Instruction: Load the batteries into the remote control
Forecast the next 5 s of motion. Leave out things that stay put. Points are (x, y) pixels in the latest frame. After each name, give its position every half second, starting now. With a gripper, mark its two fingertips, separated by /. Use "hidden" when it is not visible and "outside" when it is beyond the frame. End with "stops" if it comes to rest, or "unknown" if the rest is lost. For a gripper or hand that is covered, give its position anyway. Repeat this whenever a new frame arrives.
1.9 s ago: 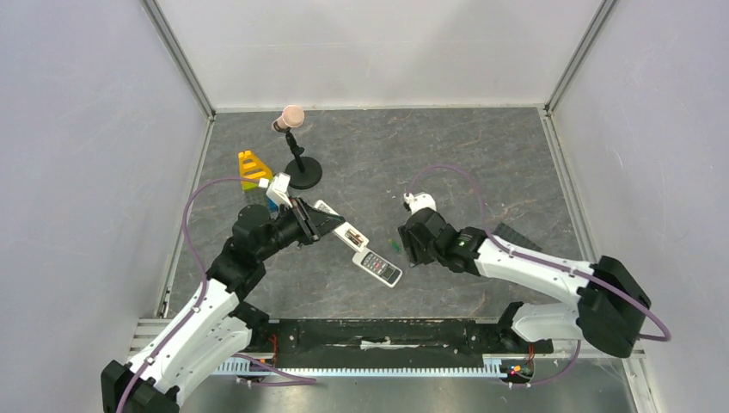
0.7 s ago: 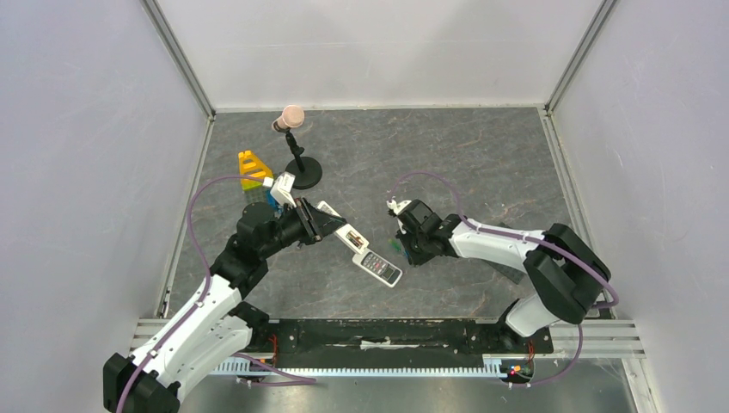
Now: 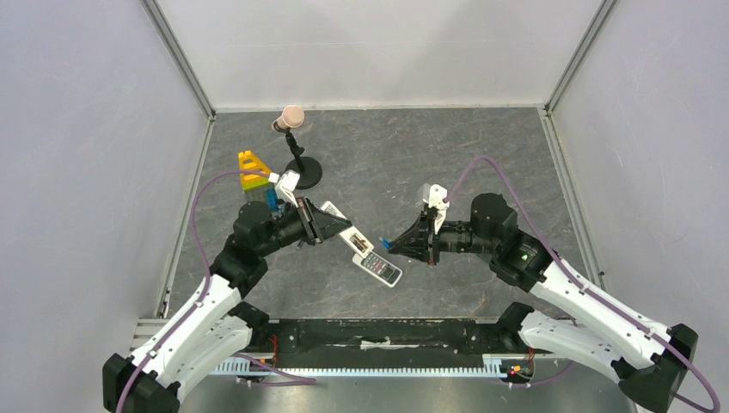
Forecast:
blue battery: (386, 243) (383, 245) (394, 277) (395, 279) (383, 254) hidden hidden hidden hidden hidden (371, 236)
right gripper: (388, 243)/(388, 250) (385, 246)/(385, 253) (396, 276)/(396, 284) (397, 277)/(397, 285) (383, 249)/(387, 259) (374, 236)/(380, 248) (369, 236)/(376, 248) (366, 236)/(374, 248) (366, 236)/(374, 248) (364, 235)/(374, 248) (368, 241)/(378, 258)

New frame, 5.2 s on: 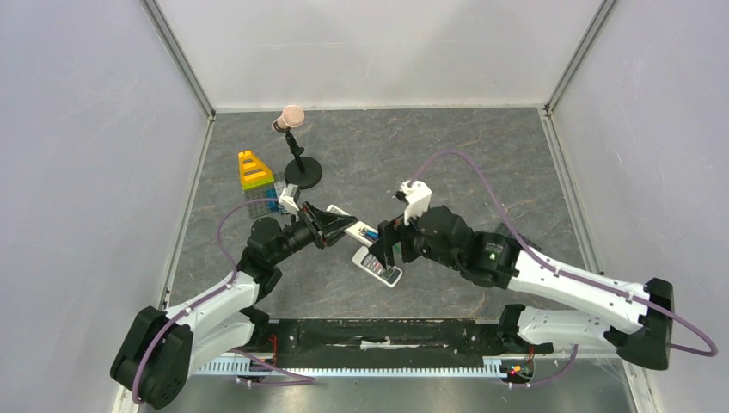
slim white remote control: (355, 227) (352, 217) (348, 211) (345, 210) (346, 210) (347, 213) (350, 217) (354, 216) (355, 218) stops
blue battery: (371, 236) (369, 223) (363, 214) (359, 212) (358, 212) (360, 215) (364, 222) (369, 225) (370, 226) (371, 228) (373, 232)
left gripper: (358, 219)/(345, 232) (353, 209)/(342, 226) (347, 202)/(339, 222) (344, 200)/(338, 220) (345, 200)/(338, 221) (346, 202)/(339, 222) (350, 206)/(341, 225) (356, 207)/(345, 222) (358, 209)/(346, 223) stops
right gripper: (371, 245)/(382, 264) (359, 233)/(380, 251) (363, 217)/(380, 234) (366, 209)/(377, 221) (363, 211)/(375, 223) (364, 210)/(376, 223) (366, 208)/(378, 221) (368, 218)/(380, 230) (371, 223)/(382, 233) (375, 225)/(385, 234) (382, 221)/(392, 231)

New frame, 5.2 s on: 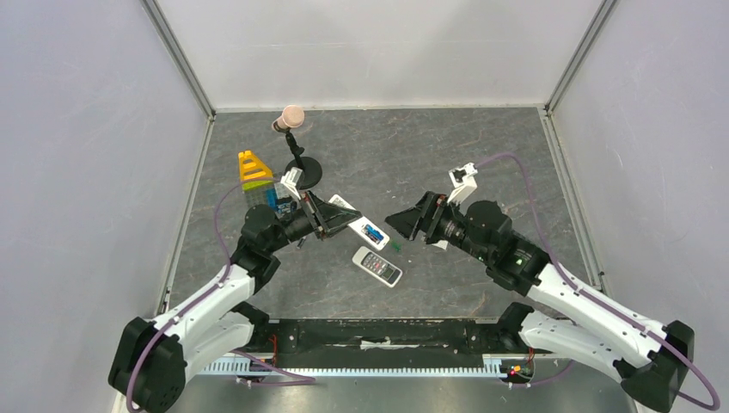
slim white remote control: (359, 221) (356, 223) (354, 226) (352, 227) (351, 227) (350, 231) (350, 236) (351, 239) (356, 247) stops
blue battery: (374, 234) (370, 236) (366, 237) (364, 238) (364, 238) (362, 244) (361, 249) (361, 251) hidden hidden hidden
left gripper: (361, 213)/(352, 224) (358, 216)/(349, 225) (356, 219)/(347, 227) (354, 220)/(345, 228) (354, 220)/(345, 228) (354, 225)/(344, 233) (353, 231)/(344, 239) (354, 234)/(345, 241) (359, 239)/(350, 246) stops
right gripper: (385, 219)/(395, 229) (398, 223)/(410, 235) (412, 227)/(426, 241) (422, 230)/(436, 245) (428, 232)/(439, 244) (431, 242)/(442, 243) (431, 248)/(442, 245) (424, 251)/(433, 251) (387, 256)/(396, 266) (367, 258)/(376, 273) (363, 257)/(374, 273)

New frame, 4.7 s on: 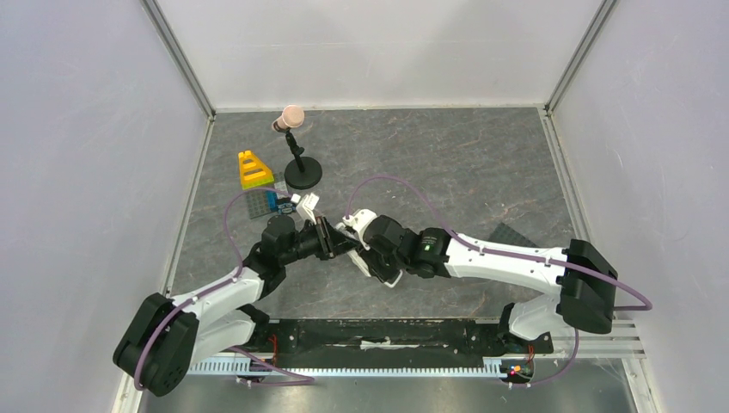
slim white remote control: (354, 250) (354, 249) (354, 249) (354, 249) (354, 251) (354, 252) (353, 252) (354, 249) (356, 243) (354, 229) (348, 220)
white battery cover: hidden hidden hidden hidden hidden hidden hidden hidden (368, 256) (367, 240) (363, 229)
left gripper: (359, 242)/(349, 249) (358, 241)/(349, 249) (358, 241)/(349, 249) (358, 242)/(349, 249) (358, 243)/(349, 250) (357, 244)/(348, 251) (356, 245)/(347, 252) (356, 242)/(347, 250) (360, 236)/(349, 245) (357, 221)/(346, 232) (351, 210)/(340, 226)
right gripper: (364, 258)/(375, 273) (362, 257)/(374, 273) (362, 257)/(373, 273) (360, 256)/(371, 272) (358, 255)/(370, 272) (356, 256)/(368, 273) (354, 255)/(366, 272) (356, 252)/(367, 268) (369, 245)/(380, 260) (369, 238)/(383, 254) (362, 226)/(380, 244)

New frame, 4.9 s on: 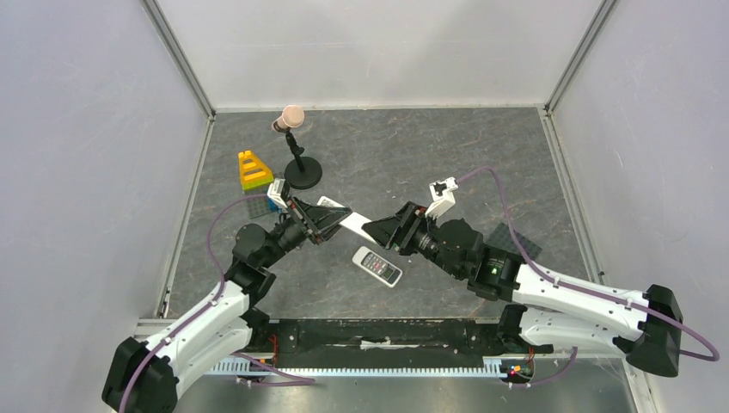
slim white remote control: (349, 220) (347, 217) (341, 211) (340, 212) (342, 217) (349, 228) (354, 239) (363, 229) (393, 220) (423, 211) (450, 203)
white battery cover: (363, 229) (361, 226) (354, 219) (353, 221) (355, 229) (359, 242) (362, 256) (366, 248) hidden hidden hidden
left gripper: (351, 210)/(341, 226) (350, 207)/(339, 224) (344, 201)/(335, 219) (345, 202)/(334, 219) (350, 208)/(338, 223) (359, 222)/(349, 231) (362, 232)/(355, 238) (365, 230)/(359, 236) (360, 230)/(354, 234) (355, 229)/(348, 233) (351, 228)/(343, 232)
right gripper: (362, 226)/(380, 244) (360, 223)/(378, 241) (352, 217)/(371, 235) (344, 217)/(367, 236) (350, 230)/(371, 247) (357, 252)/(375, 262) (356, 260)/(371, 267) (363, 249)/(375, 257) (385, 239)/(397, 247) (407, 228)/(418, 238) (426, 219)/(437, 230)

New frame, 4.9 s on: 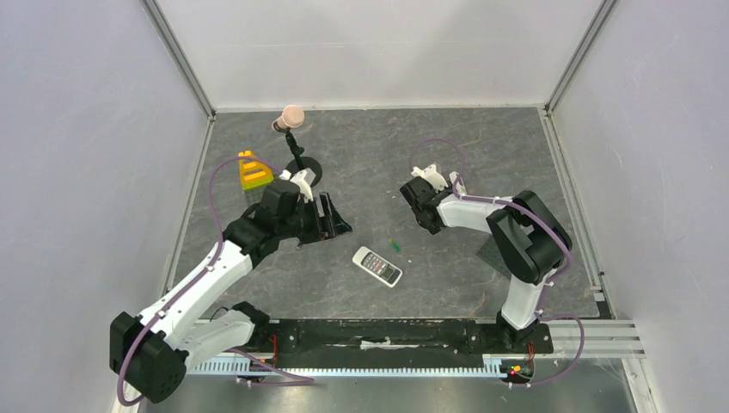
white remote with grey keypad: (377, 266) (377, 266) (377, 266) (377, 266) (378, 266) (381, 267) (379, 260) (373, 245) (370, 239) (368, 236) (363, 232)
left gripper: (351, 228)/(343, 232) (352, 228)/(343, 232) (350, 227)/(342, 232) (340, 223)/(332, 230) (330, 218)/(321, 230) (331, 220)/(320, 232) (341, 223)/(328, 234) (357, 227)/(345, 236) (357, 229)/(346, 239) (351, 228)/(342, 241) (345, 224)/(336, 238)
right gripper: (426, 219)/(437, 230) (426, 217)/(437, 230) (423, 215)/(434, 227) (397, 243)/(411, 244) (372, 273)/(389, 263) (376, 273)/(392, 263) (380, 269)/(393, 258) (382, 263)/(392, 247) (386, 256)/(398, 232) (393, 245)/(410, 209) (384, 250)/(400, 211)

